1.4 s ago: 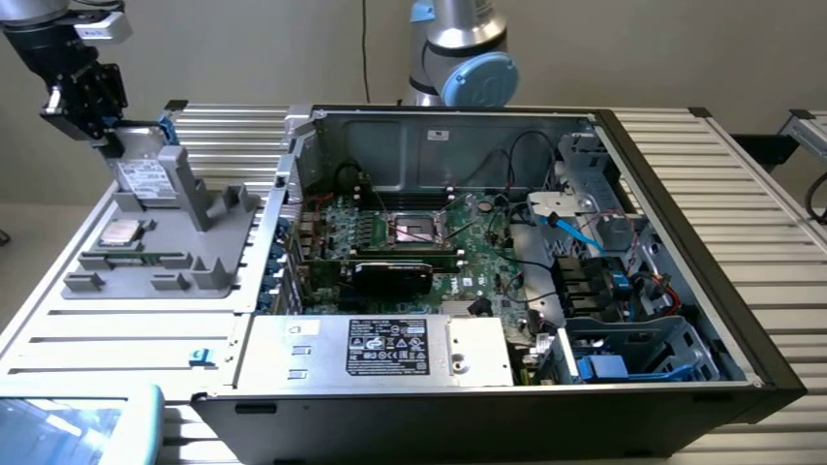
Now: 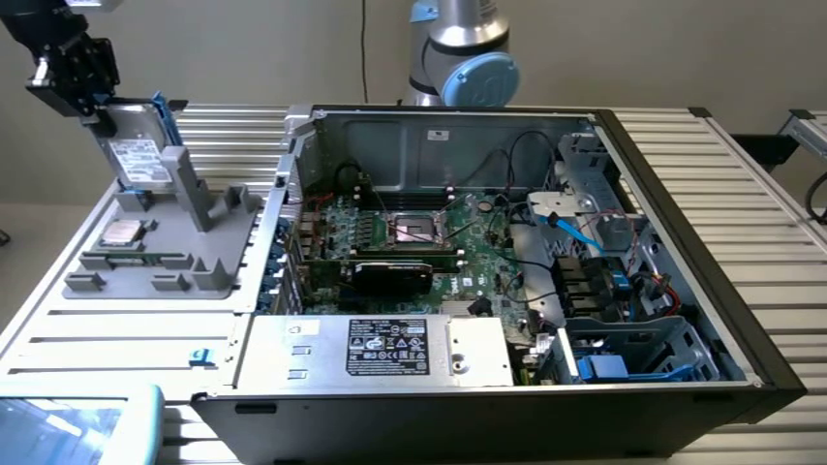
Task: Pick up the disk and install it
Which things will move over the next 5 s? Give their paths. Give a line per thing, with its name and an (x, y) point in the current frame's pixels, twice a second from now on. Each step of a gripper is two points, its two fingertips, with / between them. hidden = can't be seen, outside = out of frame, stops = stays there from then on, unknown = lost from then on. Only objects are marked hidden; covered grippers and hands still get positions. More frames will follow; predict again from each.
hard disk in blue caddy: (141, 145) (136, 133) (132, 120) (127, 108) (125, 100) (123, 92) (121, 84) (118, 76) (125, 71) (140, 69) (155, 64)
gripper: (109, 140)/(119, 129) (103, 128)/(113, 117) (97, 115)/(108, 104) (92, 101)/(103, 91) (85, 86)/(97, 75) (80, 74)/(92, 64) (80, 73)/(92, 63) (76, 64)/(89, 54) (89, 61)/(101, 51) (107, 58)/(118, 48) (124, 54)/(135, 44)

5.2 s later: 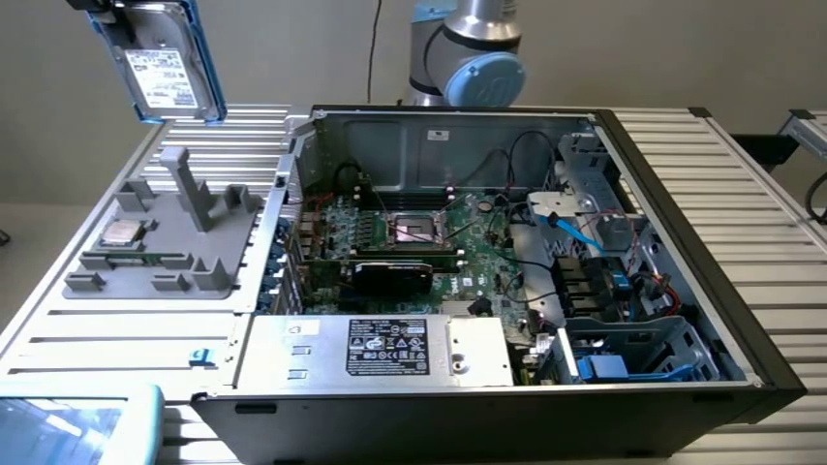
hard disk in blue caddy: (162, 62) (164, 57) (166, 51) (169, 46) (174, 46) (179, 47) (182, 48) (186, 47) (190, 46) (195, 46) (198, 41)
gripper: (125, 49)/(135, 39) (126, 33)/(136, 23) (127, 29)/(138, 20) (129, 30)/(140, 20) (136, 31)/(147, 21) (141, 31)/(151, 22) (143, 32)/(153, 22) (149, 32)/(159, 22) (154, 29)/(165, 20) (161, 28)/(171, 18) (159, 25)/(169, 15)

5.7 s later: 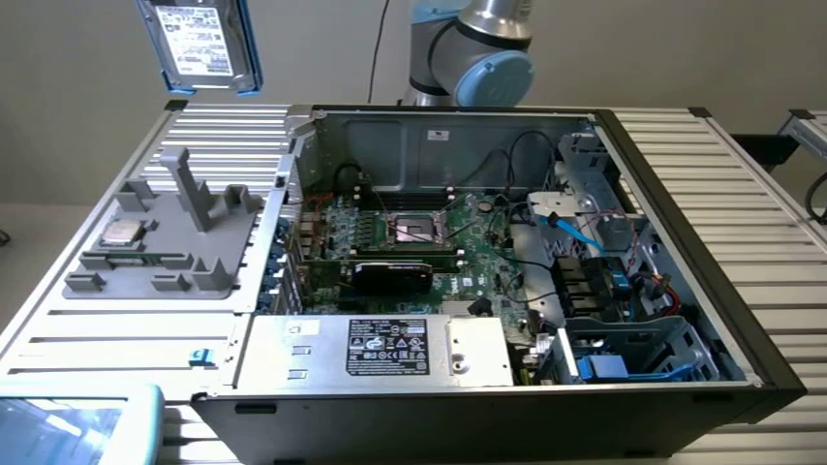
hard disk in blue caddy: (198, 25) (203, 23) (208, 21) (214, 19) (228, 20) (242, 21) (257, 23) (272, 27) (287, 31) (302, 35) (317, 40)
gripper: (156, 4)/outside (160, 2)/outside outside outside outside (200, 0)/outside (217, 2)/outside (236, 5)/outside (253, 8)/outside (266, 13)/(273, 2) (279, 18)/(285, 7)

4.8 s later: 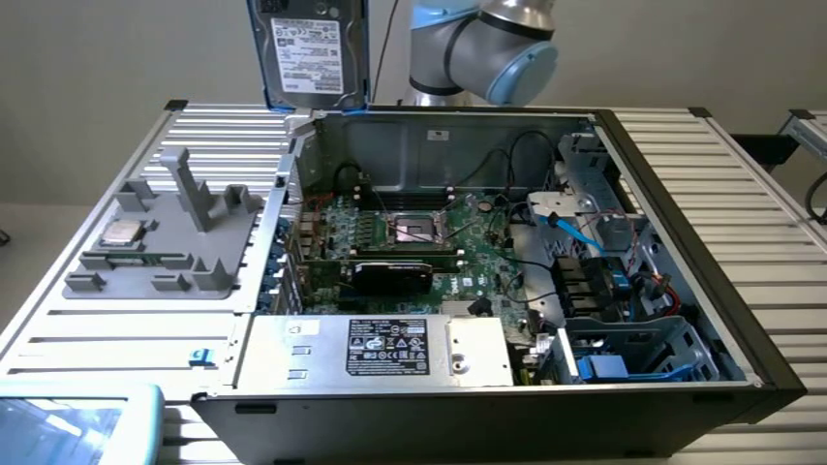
hard disk in blue caddy: (311, 37) (326, 43) (341, 50) (355, 56) (373, 62) (392, 68) (411, 75) (430, 82) (450, 89) (472, 98) (493, 107)
gripper: (274, 16)/(280, 5) (289, 21)/(294, 10) (305, 27)/(310, 15) (322, 33)/(326, 20) (340, 39)/(344, 26) (358, 46)/(360, 32) (377, 53)/(378, 38) (396, 61)/(396, 45) (417, 69)/(416, 53) (439, 77)/(437, 60) (460, 86)/(457, 68)

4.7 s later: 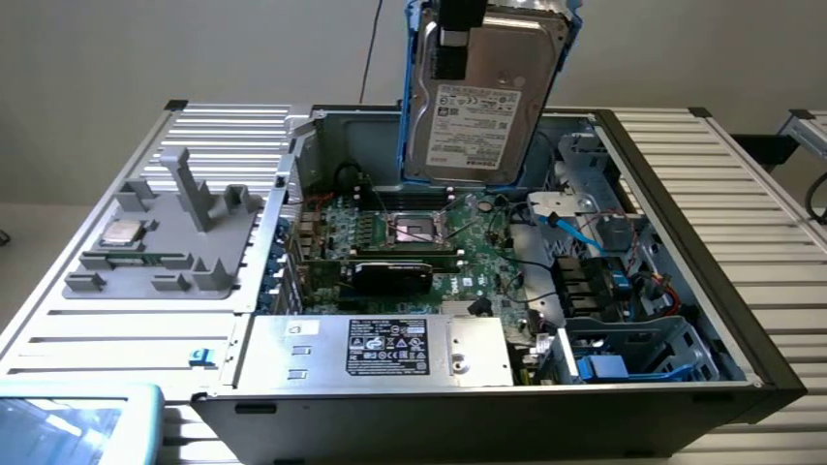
hard disk in blue caddy: (481, 101) (502, 111) (522, 121) (543, 130) (563, 139) (574, 148) (583, 158) (592, 167) (601, 177) (615, 189) (630, 201)
gripper: (447, 81)/(445, 63) (468, 90)/(464, 71) (490, 100)/(485, 80) (515, 110)/(507, 89) (534, 122)/(525, 99) (545, 133)/(535, 110) (551, 145)/(541, 120) (561, 159)/(549, 132) (567, 165)/(554, 137) (582, 177)/(568, 148) (594, 192)/(579, 161)

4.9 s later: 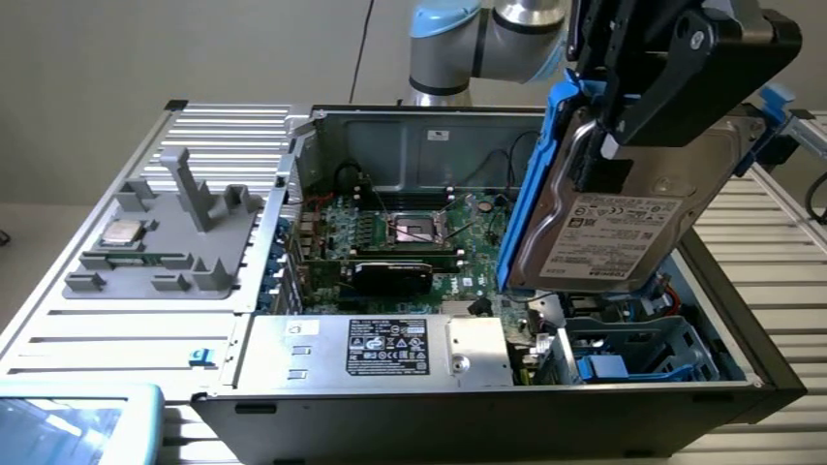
hard disk in blue caddy: (628, 199) (637, 208) (647, 220) (658, 232) (673, 242) (689, 245) (700, 250) (706, 260) (701, 268) (698, 273) (696, 276)
gripper: (593, 189)/(578, 158) (604, 202)/(588, 171) (614, 215)/(598, 183) (624, 229)/(607, 196) (646, 235)/(628, 202) (669, 239)/(650, 206) (684, 246)/(663, 213) (690, 256)/(670, 223) (688, 264)/(669, 232) (681, 272)/(663, 240) (674, 275)/(657, 243)

